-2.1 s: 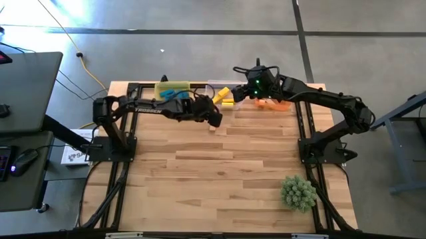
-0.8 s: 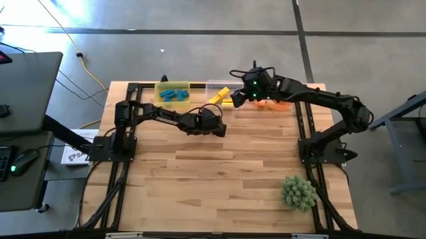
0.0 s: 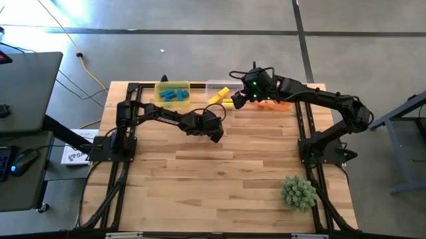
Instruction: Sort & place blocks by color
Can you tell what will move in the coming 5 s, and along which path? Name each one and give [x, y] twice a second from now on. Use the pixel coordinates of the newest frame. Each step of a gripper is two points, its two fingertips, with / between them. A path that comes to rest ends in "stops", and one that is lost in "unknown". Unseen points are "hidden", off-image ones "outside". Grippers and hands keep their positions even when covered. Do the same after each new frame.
orange wooden block: hidden [212, 125] [209, 124] [203, 121] [205, 123] [207, 123] [208, 122] [208, 118] [209, 114] [209, 110] [217, 94]
robot's left gripper: [206, 125]/[209, 127] [210, 132]/[212, 136] [206, 120]/[207, 124] [200, 118]/[200, 120] [201, 125]/[200, 126] [203, 125]/[201, 125] [204, 123]/[202, 123] [206, 121]/[205, 121] [207, 120]/[205, 120] [209, 116]/[206, 118] [204, 93]/[201, 94]
robot's right gripper: [231, 97]/[240, 92] [230, 99]/[238, 95] [226, 110]/[232, 105] [217, 122]/[219, 111] [213, 123]/[214, 111] [213, 128]/[211, 115] [212, 128]/[210, 114] [211, 126]/[209, 113] [210, 119]/[210, 116] [210, 112]/[210, 111] [217, 97]/[218, 96]

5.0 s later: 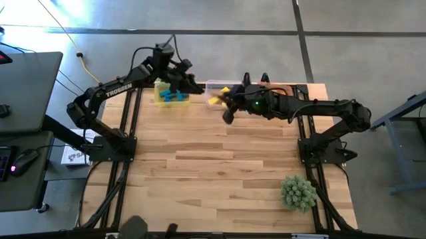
orange wooden block: [217, 94] hidden hidden hidden [267, 96] [267, 95] [268, 95] [268, 95] hidden hidden hidden
robot's left gripper: [204, 93]/[201, 94] [201, 86]/[199, 87] [206, 83]/[206, 86] [212, 90]/[213, 93] [211, 88]/[212, 91] [194, 89]/[196, 94] [181, 108]/[182, 116] [171, 129]/[170, 138] [166, 139]/[163, 147] [167, 142]/[165, 150] [169, 141]/[166, 149]
robot's right gripper: [217, 97]/[218, 96] [250, 83]/[251, 82] [269, 85]/[270, 85] [268, 93]/[270, 92] [268, 93]/[272, 91] [259, 88]/[264, 85] [239, 86]/[243, 83] [215, 97]/[219, 93] [208, 110]/[211, 106] [207, 113]/[211, 109] [227, 100]/[230, 94]

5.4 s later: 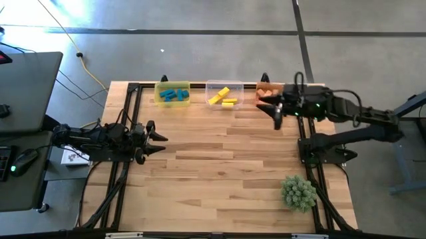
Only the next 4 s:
robot's right gripper: [255, 104]/[257, 98] [270, 122]/[270, 116] [271, 131]/[270, 126] [268, 135]/[267, 129] stops

